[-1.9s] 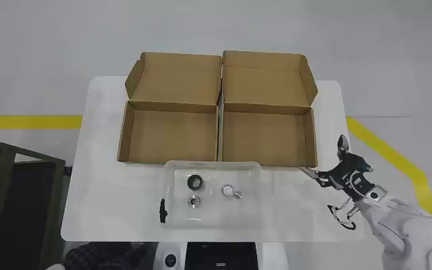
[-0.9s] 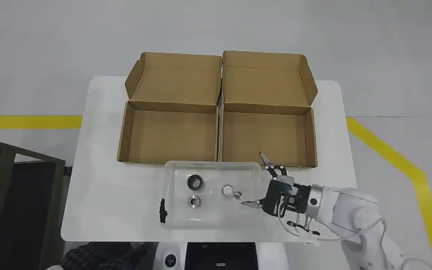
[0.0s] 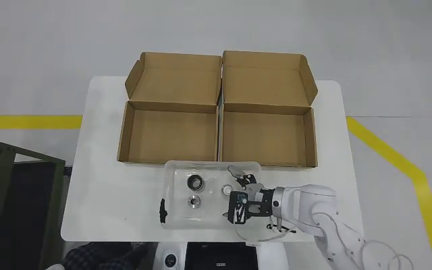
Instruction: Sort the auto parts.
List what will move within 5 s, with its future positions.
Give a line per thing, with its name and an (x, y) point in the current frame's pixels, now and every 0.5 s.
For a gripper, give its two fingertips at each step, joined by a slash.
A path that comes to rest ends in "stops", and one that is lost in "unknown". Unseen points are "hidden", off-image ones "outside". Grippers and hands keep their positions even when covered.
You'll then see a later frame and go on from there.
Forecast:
white plastic bottle: (227, 190) (227, 190) (227, 192) (227, 181) (228, 171) (229, 160) (233, 145) (237, 132) (239, 124) stops
robot's right gripper: (224, 217)/(229, 169) (223, 216)/(228, 171) (220, 200)/(223, 183) (215, 198)/(217, 184) (213, 191)/(215, 175) (222, 167)/(226, 151) (224, 156)/(228, 140) (232, 134)/(237, 122) (234, 126)/(239, 115) (231, 129)/(236, 119) (228, 138)/(246, 106)

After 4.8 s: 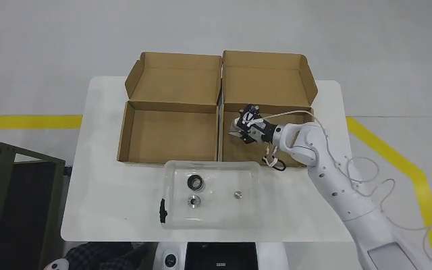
small vial with silver cap: (237, 195) (237, 195) (237, 195) (237, 195) hidden (237, 195) (237, 195) (237, 195) (236, 196) (227, 196) (214, 194)
robot's right gripper: (229, 135)/(240, 114) (231, 142)/(250, 102) (231, 178)/(243, 128) (233, 203)/(238, 153) (235, 214)/(233, 167) (237, 219)/(232, 174) (237, 214)/(233, 177) (237, 204)/(234, 182) (234, 197)/(234, 192) (225, 200)/(225, 194) (210, 197)/(210, 190)

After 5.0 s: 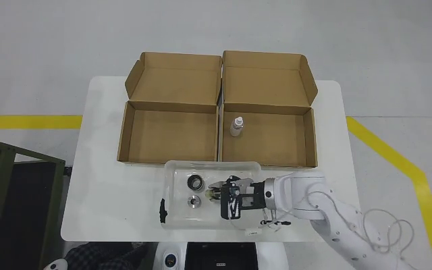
small vial with silver cap: (214, 194) (217, 179) (227, 167) (236, 158) (246, 146) (255, 136) (254, 136) hidden hidden hidden hidden
robot's right gripper: (210, 197)/(210, 190) (213, 182)/(214, 175) (225, 170)/(226, 163) (232, 162)/(233, 154) (242, 148)/(244, 142) (249, 140)/(251, 134) (249, 139)/(250, 134) (247, 140)/(248, 135) (246, 141)/(247, 136) (244, 141)/(249, 124) (244, 144)/(251, 123)

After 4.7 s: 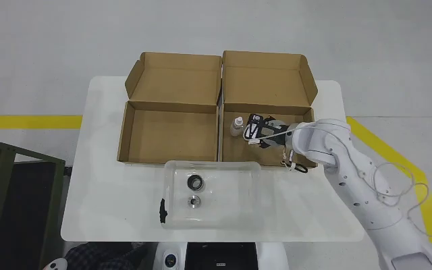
dark cylindrical bearing: (195, 183) (195, 183) (195, 183) (195, 183) (195, 183) (195, 183) (193, 183) (189, 183) (189, 179) (194, 171) (202, 160)
robot's right gripper: (246, 139)/(252, 120) (236, 156)/(242, 133) (210, 185)/(214, 159) (197, 198)/(199, 167) (193, 197)/(195, 165) (192, 197)/(194, 167) (190, 196)/(192, 168) (187, 194)/(188, 175) (184, 194)/(186, 174) (189, 183)/(192, 161) (195, 174)/(200, 151)

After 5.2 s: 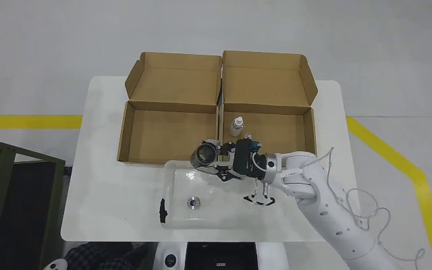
dark cylindrical bearing: (204, 155) (208, 138) (203, 131) (197, 125) stops
robot's right gripper: (197, 168)/(202, 145) (200, 150)/(207, 128) (197, 139)/(206, 119) (189, 136)/(197, 117) (189, 130)/(197, 113) (188, 131)/(195, 115) (189, 133)/(197, 116) (184, 134)/(198, 102) (179, 148)/(192, 111) (190, 189)/(197, 142) (195, 213)/(194, 168)

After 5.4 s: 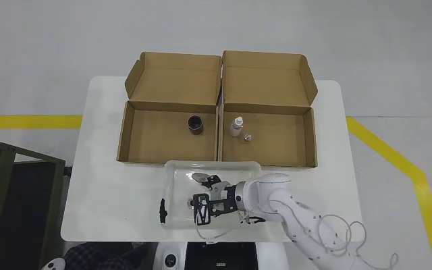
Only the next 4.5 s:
silver metal bushing: (194, 202) (194, 202) (194, 202) (192, 202) (188, 200) (183, 195) (179, 186) (185, 163) (188, 148) (190, 141)
robot's right gripper: (197, 217)/(195, 175) (196, 218)/(192, 180) (193, 216)/(191, 186) (189, 211)/(188, 196) (184, 208)/(183, 195) (176, 203)/(175, 188) (173, 196)/(173, 179) (178, 171)/(180, 154) (179, 154)/(183, 139) (182, 146)/(185, 133)

